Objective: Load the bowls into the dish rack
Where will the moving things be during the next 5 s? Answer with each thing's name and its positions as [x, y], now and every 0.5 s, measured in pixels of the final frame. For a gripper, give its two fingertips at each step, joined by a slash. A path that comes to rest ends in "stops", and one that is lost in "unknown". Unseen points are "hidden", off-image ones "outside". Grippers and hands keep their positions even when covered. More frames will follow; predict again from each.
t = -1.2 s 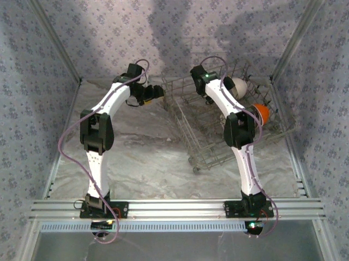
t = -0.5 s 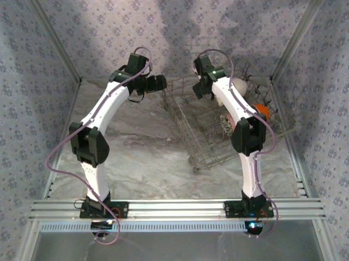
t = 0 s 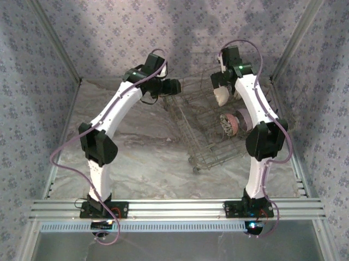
wire dish rack: [225, 115] [220, 115] [215, 114] [210, 113] [199, 111] [194, 113] [182, 113] [179, 113] stops
white bowl: [221, 96] [217, 94] [213, 93] [209, 92] [198, 91] [194, 93] [188, 95] [187, 96] stops
white bowl: [239, 89] [235, 88] [232, 88] [228, 88] [218, 87] [215, 91] [210, 95] [208, 96] stops
pink patterned bowl: [230, 125] [224, 123] [219, 122] [213, 121] [200, 120] [193, 123] [181, 125] [179, 126] stops
lavender bowl: [245, 119] [240, 119] [235, 119] [231, 119] [217, 118] [211, 122] [200, 126] [197, 127] stops
orange bowl: hidden hidden hidden [246, 116] [233, 115] [228, 121] [217, 126] [215, 127] stops
robot's left gripper: [164, 94]/[178, 91] [171, 92]/[176, 90] [170, 90]/[171, 89] [156, 83]/[157, 82] [137, 79]/[142, 77] [120, 74]/[138, 68] [107, 66]/[126, 60] [73, 84]/[93, 75] [88, 123]/[107, 119] [93, 116]/[112, 113] [98, 126]/[118, 125]
robot's right gripper: [218, 82]/[237, 76] [225, 88]/[245, 84] [254, 82]/[275, 85] [256, 91]/[276, 95] [238, 105]/[256, 110] [231, 113]/[250, 119] [214, 126]/[233, 131] [243, 96]/[262, 103] [245, 115]/[263, 119] [238, 116]/[257, 118] [235, 125]/[253, 126]

